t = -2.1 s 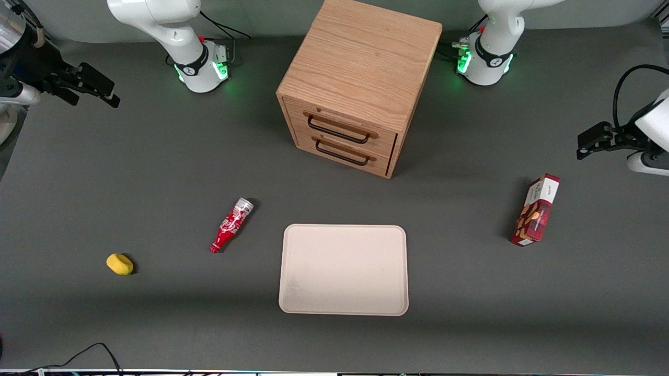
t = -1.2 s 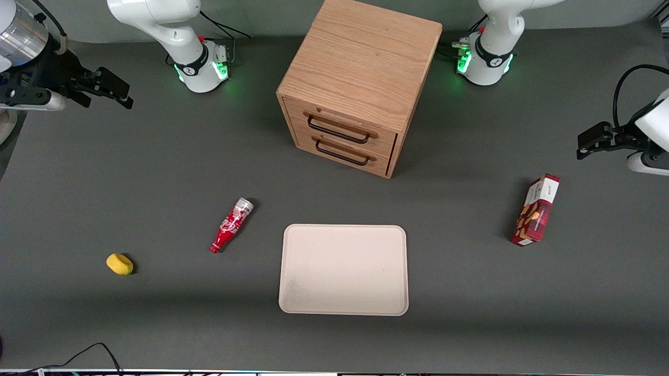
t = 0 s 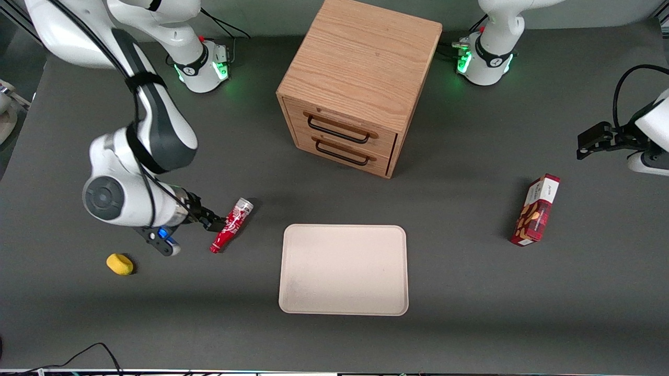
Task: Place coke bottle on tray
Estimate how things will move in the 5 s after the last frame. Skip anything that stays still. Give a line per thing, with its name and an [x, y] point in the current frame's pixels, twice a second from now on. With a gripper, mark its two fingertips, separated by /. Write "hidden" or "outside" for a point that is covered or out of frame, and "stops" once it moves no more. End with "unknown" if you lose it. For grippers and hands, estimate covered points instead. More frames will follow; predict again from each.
red coke bottle: [232, 225] [232, 225] [232, 225] [232, 225] [232, 225] [232, 225] [225, 224] [214, 223] [222, 226] [242, 235] [264, 246]
gripper: [199, 201]/[223, 220] [215, 211]/[236, 229] [223, 212]/[242, 230] [225, 214]/[244, 230] [225, 214]/[244, 230] [226, 214]/[244, 230] [230, 218]/[241, 228] [218, 220]/[231, 230] [198, 210]/[217, 218] [257, 245]/[275, 250] [285, 256]/[301, 258]

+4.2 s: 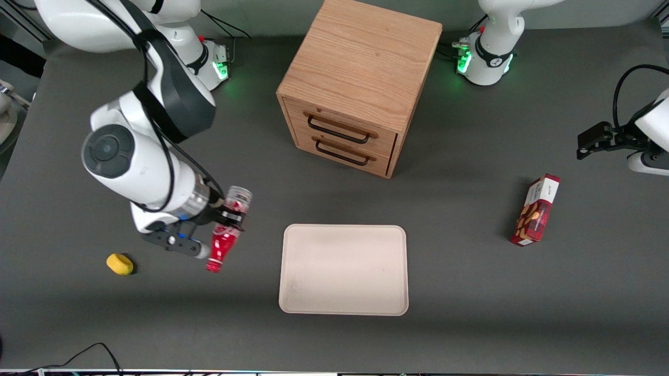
red coke bottle: [228, 228] [250, 239] [272, 251] [294, 262] [299, 263] stops
gripper: [221, 219]/[241, 225] [272, 252]/[289, 256] [285, 257]/[301, 258] [288, 259]/[304, 261] [286, 259]/[310, 261] [285, 258]/[312, 260] [285, 259]/[312, 261] [285, 259]/[312, 261] [286, 259]/[313, 261] [286, 260]/[313, 262] [250, 260]/[282, 264]

